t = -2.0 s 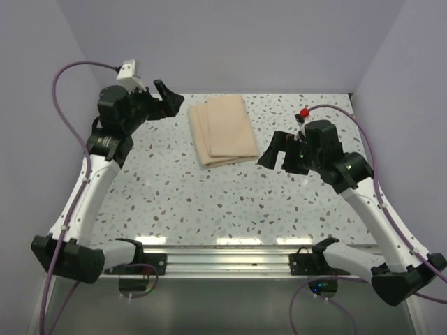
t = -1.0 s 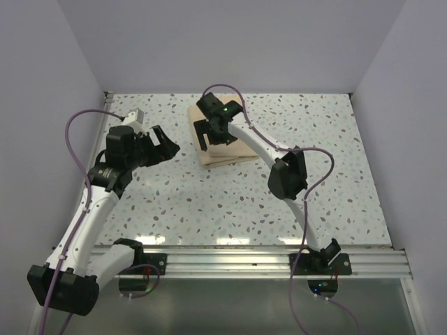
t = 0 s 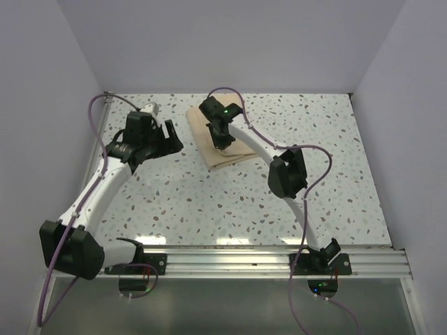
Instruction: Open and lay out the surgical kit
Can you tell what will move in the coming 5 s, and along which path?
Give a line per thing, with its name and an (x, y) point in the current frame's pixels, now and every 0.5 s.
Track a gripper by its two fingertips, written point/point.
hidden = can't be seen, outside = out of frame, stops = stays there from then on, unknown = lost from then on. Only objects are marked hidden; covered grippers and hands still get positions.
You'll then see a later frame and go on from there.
beige cloth wrap: (223, 132) (245, 135) (255, 138) (255, 138) (246, 142) (229, 140) stops
robot's left gripper: (164, 150)/(183, 146) (208, 142)/(226, 144) (232, 146)/(250, 151) (230, 159)/(241, 162) (194, 142)/(194, 142) (133, 154)/(154, 145) (131, 166)/(153, 157) (123, 150)/(146, 139) (125, 169)/(147, 157) stops
robot's right gripper: (224, 147)/(224, 147) (301, 119)/(301, 119) (298, 150)/(321, 155) (300, 148)/(323, 154) (299, 143)/(322, 150) (298, 128)/(321, 136) (292, 126)/(312, 135) (286, 106)/(304, 115) (289, 112)/(298, 117) (294, 116)/(294, 116) (279, 103)/(279, 103)

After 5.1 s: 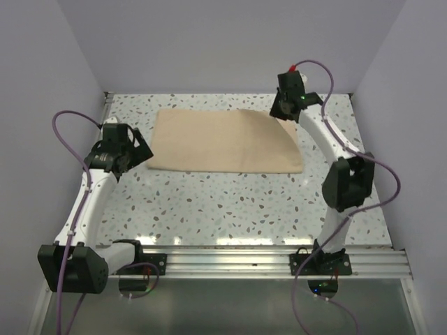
beige cloth wrap: (226, 141) (228, 152) (227, 175) (226, 179) (226, 179) (226, 179) (226, 178) (226, 173) stops
robot's left gripper: (125, 166)/(148, 153) (117, 155)/(139, 141) (118, 141)/(140, 125) (153, 173)/(174, 166) (154, 146)/(174, 139) (148, 129)/(167, 122) (160, 128)/(163, 127) (162, 120)/(162, 120) (153, 109)/(167, 101) (192, 120)/(204, 117) (195, 121)/(205, 118)
robot's right gripper: (275, 115)/(275, 115) (319, 190)/(319, 190) (304, 203)/(331, 213) (270, 165)/(293, 172) (276, 131)/(297, 138) (287, 130)/(306, 138) (291, 133)/(295, 134) (291, 126)/(293, 127) (285, 114)/(304, 124) (279, 141)/(299, 151) (285, 144)/(306, 154)

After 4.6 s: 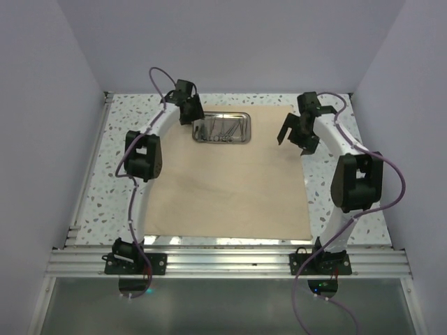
robot's left gripper: (192, 122)/(204, 118) (195, 121)/(205, 118) (199, 120)/(208, 118) (200, 128)/(208, 126) (204, 127)/(205, 127) (203, 128)/(204, 128) (203, 122)/(207, 121) (203, 127)/(207, 126) (204, 130)/(208, 129) (204, 131)/(207, 131) (204, 132)/(205, 132)
robot's right gripper: (281, 144)/(301, 153) (285, 145)/(306, 154) (285, 147)/(306, 155) (286, 153)/(306, 160) (287, 159)/(308, 166) (288, 159)/(307, 166) (292, 161)/(304, 164) (292, 161)/(305, 165) (291, 161)/(305, 165) (291, 165)/(306, 170) (291, 167)/(305, 171)

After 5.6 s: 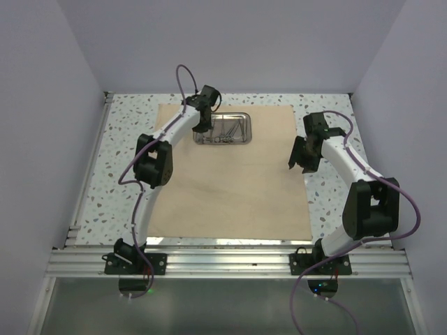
steel scalpel handle: (203, 129) (203, 129) (203, 129) (199, 125) (190, 148) (186, 195) stops
robot's left gripper: (201, 132)/(201, 132) (200, 139)/(205, 139) (204, 140)/(204, 140) (203, 137)/(203, 137) (183, 152)/(183, 152) (178, 206)/(192, 204) (193, 145)/(213, 142) (200, 126)/(215, 124) (201, 124)/(215, 122) (199, 128)/(211, 126) (203, 132)/(203, 132)
robot's right gripper: (291, 168)/(303, 172) (288, 166)/(306, 172) (289, 167)/(308, 173) (287, 167)/(310, 174) (290, 162)/(313, 171) (297, 167)/(322, 177) (290, 172)/(315, 181) (294, 175)/(320, 184) (297, 178)/(323, 187) stops

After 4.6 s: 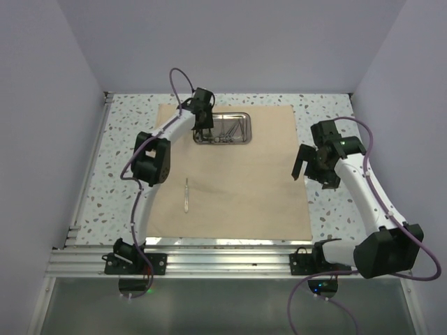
beige cloth wrap: (226, 172) (226, 172) (226, 172) (226, 172) (226, 172) (226, 172) (226, 172) (226, 172) (226, 172) (235, 169) (244, 168)
steel scalpel handle: (186, 195) (186, 195) (186, 195) (186, 195) (186, 195) (186, 195) (186, 195) (186, 195) (187, 195) (204, 187) (224, 189)
steel tweezers: (210, 128) (203, 129) (204, 129) (215, 150) (227, 190) (206, 185) (188, 182) (191, 191) (193, 192) (211, 185) (224, 188)
robot's left gripper: (200, 129)/(209, 128) (203, 132)/(203, 132) (205, 134)/(205, 134) (211, 139)/(211, 139) (228, 196)/(228, 196) (218, 186)/(218, 186) (186, 185)/(187, 185) (187, 187)/(190, 187) (191, 194)/(194, 194) (202, 185)/(202, 185) (231, 188)/(231, 188)
robot's right gripper: (297, 178)/(322, 187) (296, 178)/(322, 186) (295, 180)/(321, 188) (297, 182)/(322, 189) (296, 182)/(322, 190) (292, 189)/(318, 195) stops

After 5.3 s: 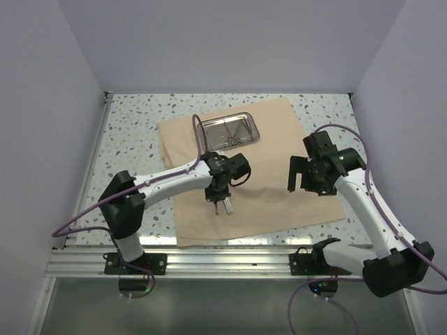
beige cloth wrap: (244, 172) (244, 172) (243, 176) (240, 181) stops
steel scalpel handle: (226, 199) (226, 199) (222, 204) (217, 211) stops
steel tweezers: (215, 199) (198, 209) (195, 208) (189, 211) (217, 167) (252, 187) (252, 205) (251, 212) stops
robot's left gripper: (216, 200)/(216, 200) (198, 209)/(198, 209) (199, 200)/(199, 200) (176, 228)/(176, 228) (221, 166)/(221, 166) (261, 196)/(261, 196) (250, 207)/(251, 207) (225, 207)/(246, 203) (177, 224)/(193, 220) (165, 226)/(179, 220) (171, 221)/(182, 218)
robot's right gripper: (291, 190)/(318, 193) (287, 192)/(314, 195) (285, 194)/(312, 196) (283, 192)/(309, 194) (280, 191)/(306, 193) (285, 182)/(312, 185) (287, 192)/(314, 194) (287, 194)/(314, 196) (284, 193)/(310, 195) (281, 193)/(307, 195) (280, 192)/(306, 195)

